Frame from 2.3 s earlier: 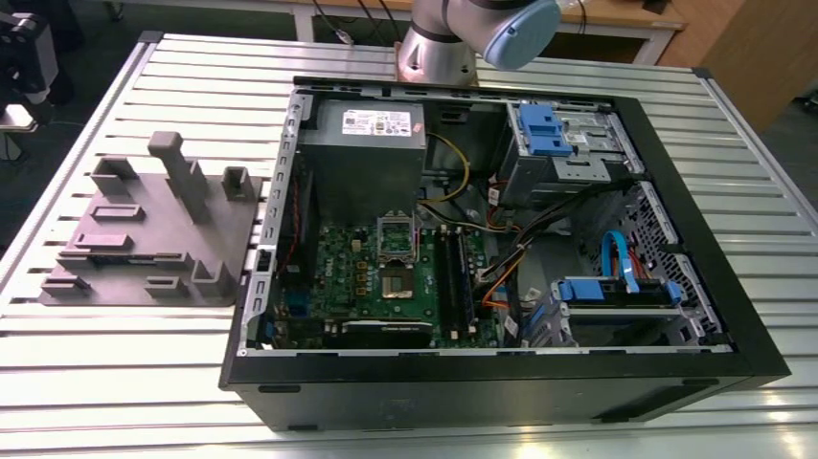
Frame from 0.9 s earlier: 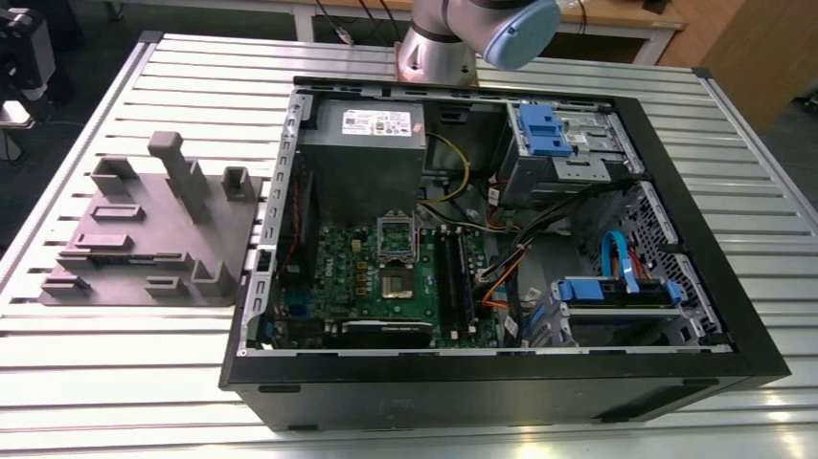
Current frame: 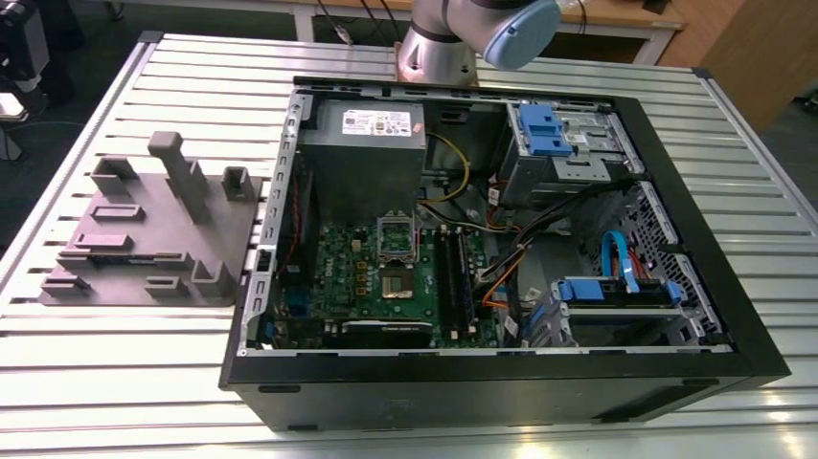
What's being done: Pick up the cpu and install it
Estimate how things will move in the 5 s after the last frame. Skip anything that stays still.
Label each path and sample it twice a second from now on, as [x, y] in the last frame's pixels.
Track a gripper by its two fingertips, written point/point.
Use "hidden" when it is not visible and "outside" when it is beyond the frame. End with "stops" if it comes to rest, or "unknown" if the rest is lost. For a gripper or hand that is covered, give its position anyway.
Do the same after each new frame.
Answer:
silver CPU chip: [6, 106] [4, 102] [1, 99] [0, 97] [3, 97] [6, 97] [10, 97] [14, 97] [18, 97] [21, 97] [25, 98]
gripper: [37, 119]/outside [34, 115]/outside [31, 112]/outside [30, 111]/outside [32, 111]/outside [36, 111]/outside [40, 111]/outside [45, 111]/[0, 109] [49, 111]/[4, 110] [53, 111]/[9, 110] [57, 111]/[13, 110]

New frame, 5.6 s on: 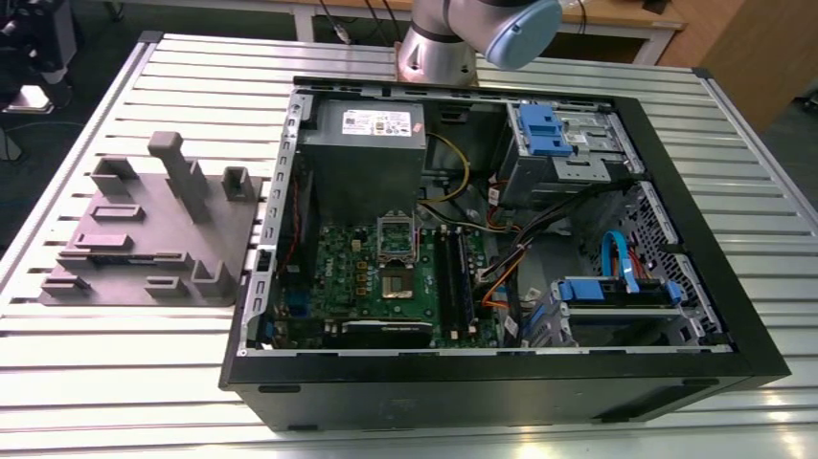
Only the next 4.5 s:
silver CPU chip: [29, 98] [31, 98] [33, 98] [35, 98] [39, 99] [44, 99] stops
gripper: [61, 112]/[17, 110] [63, 112]/[19, 110] [63, 112]/[19, 110] [65, 112]/[21, 110] [70, 112]/[25, 110] [74, 112]/[30, 110] stops

